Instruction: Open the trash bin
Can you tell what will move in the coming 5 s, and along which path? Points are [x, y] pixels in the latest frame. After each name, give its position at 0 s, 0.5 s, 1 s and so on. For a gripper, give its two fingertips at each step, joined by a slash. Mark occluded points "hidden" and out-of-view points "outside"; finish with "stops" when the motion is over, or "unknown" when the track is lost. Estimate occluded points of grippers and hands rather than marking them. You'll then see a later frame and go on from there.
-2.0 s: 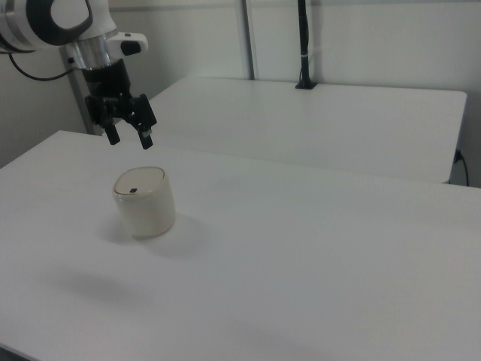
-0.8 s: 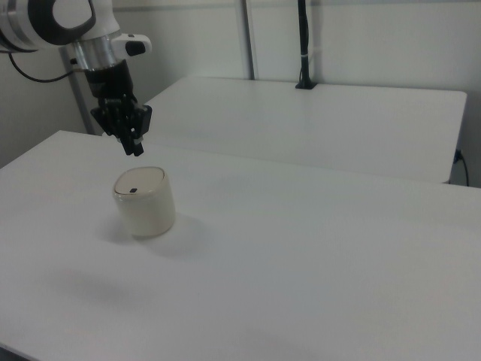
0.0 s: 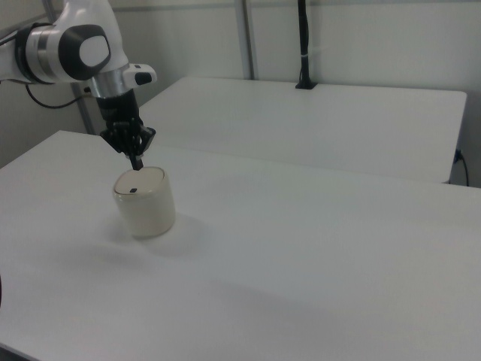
cream trash bin lid: [140, 180] [140, 181] [140, 181] [140, 172] [139, 159] [139, 153] stops
gripper: [140, 169]/[140, 169] [139, 179]/[139, 179] [142, 187]/[142, 187] [142, 185]/[141, 185] [144, 171]/[141, 171] [147, 168]/[142, 168] [154, 165]/[135, 163] [160, 161]/[127, 158] [160, 161]/[127, 158] [159, 162]/[126, 159] [153, 168]/[121, 164]

